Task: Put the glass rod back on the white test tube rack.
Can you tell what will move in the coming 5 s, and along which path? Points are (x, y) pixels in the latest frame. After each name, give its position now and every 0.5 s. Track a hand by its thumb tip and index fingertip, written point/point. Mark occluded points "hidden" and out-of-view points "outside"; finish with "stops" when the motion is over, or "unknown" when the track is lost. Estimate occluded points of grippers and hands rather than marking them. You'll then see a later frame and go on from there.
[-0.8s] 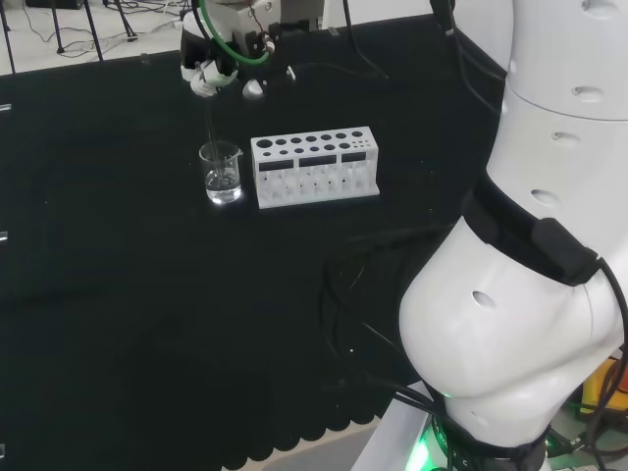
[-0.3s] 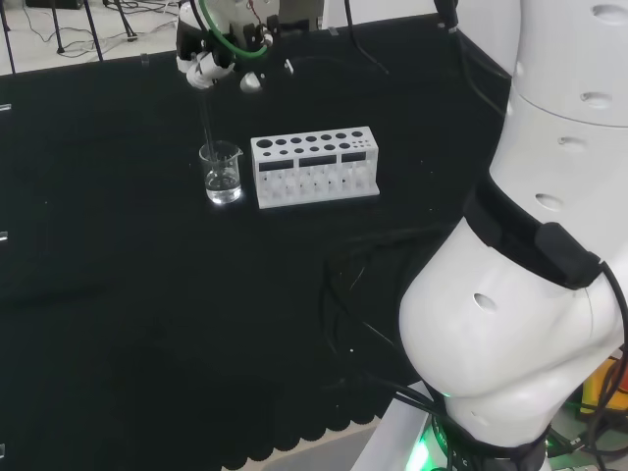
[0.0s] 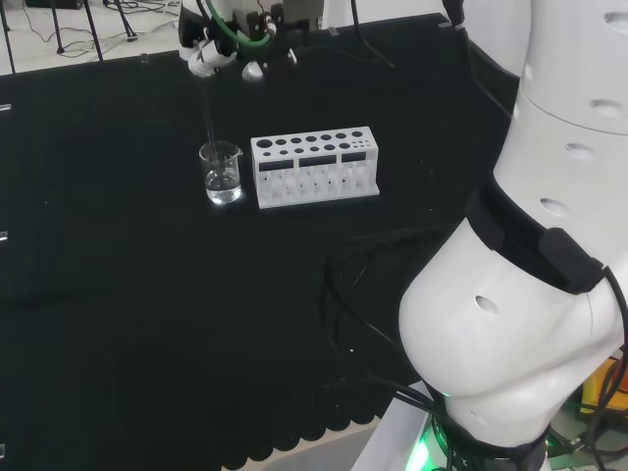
clear glass rod: (207, 109) (217, 75) (256, 60) (294, 56) (322, 58) (329, 67) (327, 71) (327, 73) (326, 75) (326, 82) (327, 96)
five-fingered robot hand: (202, 70)/(197, 62) (212, 34)/(207, 27) (251, 20)/(247, 12) (291, 16)/(288, 8) (320, 20)/(317, 12) (328, 32)/(324, 24) (326, 37)/(322, 28) (325, 39)/(321, 30) (324, 40)/(320, 31) (324, 47)/(320, 38) (325, 60)/(321, 51)

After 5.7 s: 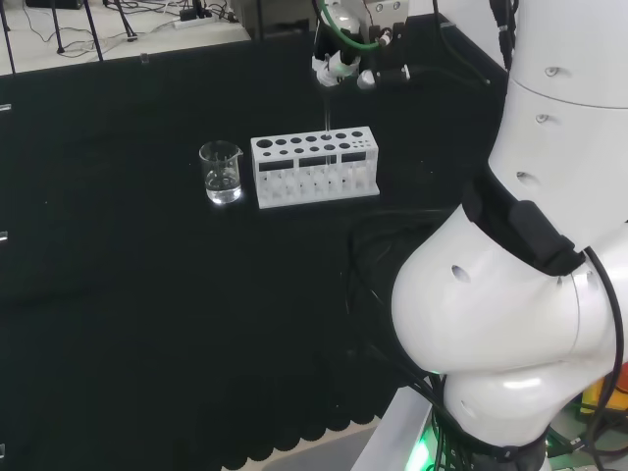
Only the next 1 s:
five-fingered robot hand: (327, 79)/(323, 70) (331, 86)/(325, 77) (337, 83)/(318, 54)

